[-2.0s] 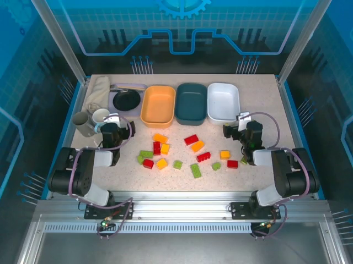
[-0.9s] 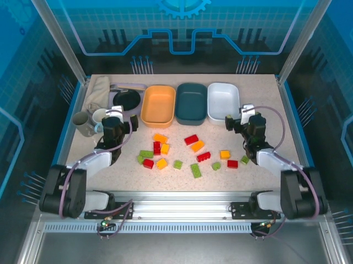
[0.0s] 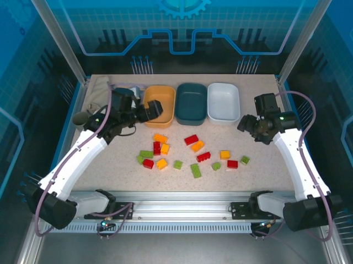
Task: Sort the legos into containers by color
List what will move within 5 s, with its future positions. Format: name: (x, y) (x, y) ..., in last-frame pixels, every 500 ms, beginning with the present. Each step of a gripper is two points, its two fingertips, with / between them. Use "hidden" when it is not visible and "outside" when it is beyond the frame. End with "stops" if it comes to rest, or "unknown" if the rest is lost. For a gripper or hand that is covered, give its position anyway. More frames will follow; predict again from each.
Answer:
small green lego brick: (245, 160) (245, 160) (245, 160) (246, 160) (233, 133) (223, 112) (220, 110) (220, 111) hidden (220, 111) (220, 111)
robot's left gripper: (141, 114)/(159, 108) (162, 146)/(180, 145) (169, 145)/(186, 145) (171, 146)/(188, 145) (172, 132)/(189, 129) (165, 103)/(181, 95) (163, 105)/(179, 97) (157, 112)/(173, 104) (142, 142)/(159, 134) (144, 144)/(157, 135) (140, 157)/(154, 150)
robot's right gripper: (243, 128)/(259, 136) (240, 153)/(252, 161) (240, 155)/(249, 161) (242, 160)/(248, 164) (229, 131)/(234, 133) (218, 110)/(224, 112) (216, 111)/(223, 114) (211, 95)/(222, 98) (196, 131)/(209, 129) (187, 142)/(199, 140) (186, 143)/(198, 141)

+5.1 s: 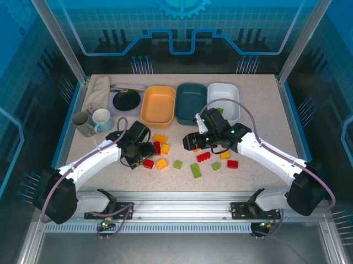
short red lego brick: (148, 163) (148, 163) (147, 162) (146, 160) (148, 131) (157, 104) (161, 110) stops
square yellow lego brick: (224, 155) (224, 155) (224, 155) (224, 155) (224, 155) (224, 155) (224, 155) (224, 155) (222, 151) (208, 134) (195, 117)
robot's left gripper: (139, 163)/(152, 154) (143, 168)/(152, 156) (147, 169)/(152, 161) (145, 169)/(149, 165) (146, 130)/(150, 125) (157, 105)/(161, 102) (156, 112)/(165, 107) (159, 104)/(173, 98) (163, 147)/(178, 143) (163, 146)/(178, 142) (156, 120)/(170, 112)
robot's right gripper: (185, 144)/(197, 142) (179, 151)/(191, 148) (178, 152)/(190, 149) (178, 152)/(189, 149) (177, 122)/(189, 124) (183, 104)/(197, 110) (191, 111)/(207, 118) (214, 133)/(232, 139) (216, 154)/(232, 155) (221, 154)/(228, 155) (196, 120)/(203, 120)

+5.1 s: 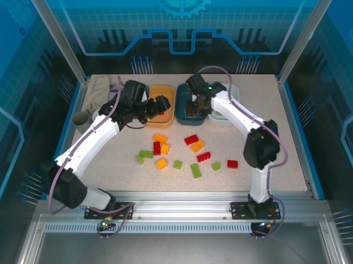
long red lego brick: (157, 148) (157, 148) (157, 148) (157, 148) (157, 148) (157, 148) (158, 148) (155, 142) (153, 133) (154, 125) (154, 117)
robot's left gripper: (154, 115)/(168, 106) (151, 107)/(164, 98) (148, 114)/(161, 105) (143, 134)/(156, 127) (148, 150)/(159, 146) (150, 147)/(160, 145) (153, 148)/(162, 147) (154, 147)/(158, 147) (150, 117)/(154, 116) stops
robot's right gripper: (190, 114)/(197, 114) (186, 111)/(192, 111) (184, 107)/(195, 107) (182, 106)/(195, 105) (184, 145)/(201, 143) (184, 145)/(201, 143) (184, 146)/(200, 144) (183, 145)/(199, 144) (177, 125)/(192, 124) (180, 107)/(195, 112) (185, 115)/(201, 120)

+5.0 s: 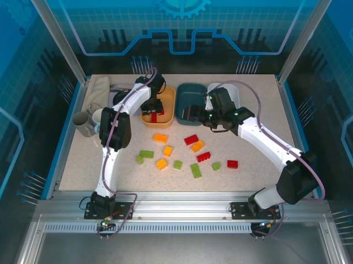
small green lego brick: (216, 166) (216, 166) (216, 166) (217, 161) (220, 137) (222, 114) (220, 114) (218, 115) (217, 115) hidden hidden
robot's left gripper: (148, 115)/(156, 114) (151, 114)/(165, 109) (155, 146)/(169, 143) (155, 148)/(168, 144) (155, 148)/(168, 144) (164, 121)/(178, 115) (168, 112)/(182, 106) (157, 130)/(170, 122) (156, 143)/(164, 131) (156, 146)/(162, 136) (158, 142)/(161, 137)
robot's right gripper: (185, 115)/(201, 120) (208, 158)/(224, 159) (212, 164)/(225, 171) (212, 161)/(220, 169) (215, 163)/(218, 166) (222, 113)/(225, 115) (216, 114)/(221, 116) (214, 110)/(224, 113) (191, 121)/(208, 120) (193, 125)/(210, 124) (194, 126)/(210, 125)

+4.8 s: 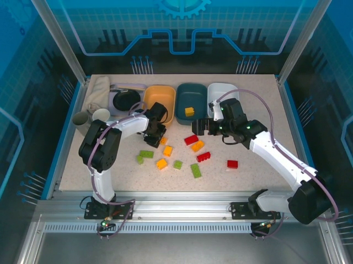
long orange-yellow lego brick: (161, 139) (165, 132) (182, 111) (185, 112) (188, 114) stops
long green lego brick: (196, 170) (196, 170) (196, 170) (196, 170) (196, 170) (196, 170) (196, 170) (196, 170) (196, 170) (196, 170) (195, 163)
robot's left gripper: (157, 145)/(161, 137) (161, 139)/(164, 135) (182, 107)/(188, 104) (184, 113)/(189, 112) (183, 115)/(190, 112) (183, 113)/(189, 111) (170, 102)/(181, 96) (145, 145)/(157, 140) (139, 158)/(152, 152) (136, 162)/(148, 155) (136, 162)/(148, 155)
robot's right gripper: (194, 126)/(211, 125) (197, 125)/(213, 124) (209, 110)/(225, 115) (211, 113)/(226, 120) (212, 114)/(228, 120) (213, 116)/(228, 122) (215, 120)/(231, 124) (204, 139)/(222, 140) (189, 174)/(205, 168) (191, 177)/(203, 173) (194, 173)/(200, 171)

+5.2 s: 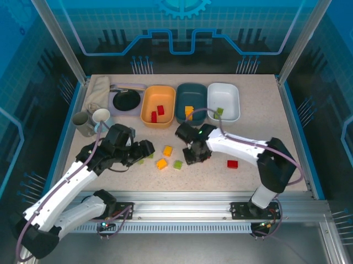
small green lego brick: (220, 111) hidden (220, 111) (213, 100) hidden (213, 100) (213, 100) (213, 100) (213, 100) hidden (213, 100)
long green lego brick: (194, 157) (220, 113) (227, 109) (227, 113) hidden (227, 113) (227, 113) hidden hidden hidden hidden
small orange-yellow lego brick: (168, 151) (168, 151) (168, 151) (168, 151) (168, 151) (168, 151) (170, 145) (183, 125) (197, 112) (198, 116) (197, 117)
robot's left gripper: (141, 157)/(153, 150) (171, 118)/(182, 111) (187, 103)/(198, 96) (183, 110)/(194, 105) (162, 137)/(175, 134) (162, 150)/(174, 150) (164, 151)/(169, 152) (184, 114)/(190, 114) (193, 114)/(199, 113) (193, 116)/(202, 113) (186, 102)/(197, 99)
robot's right gripper: (191, 161)/(197, 159) (218, 115)/(223, 116) (223, 113)/(229, 114) (220, 108)/(229, 110) (196, 113)/(211, 113) (192, 149)/(206, 148) (194, 147)/(207, 146) (204, 118)/(218, 122) (207, 103)/(219, 110) (208, 106)/(221, 114) (212, 116)/(227, 121)

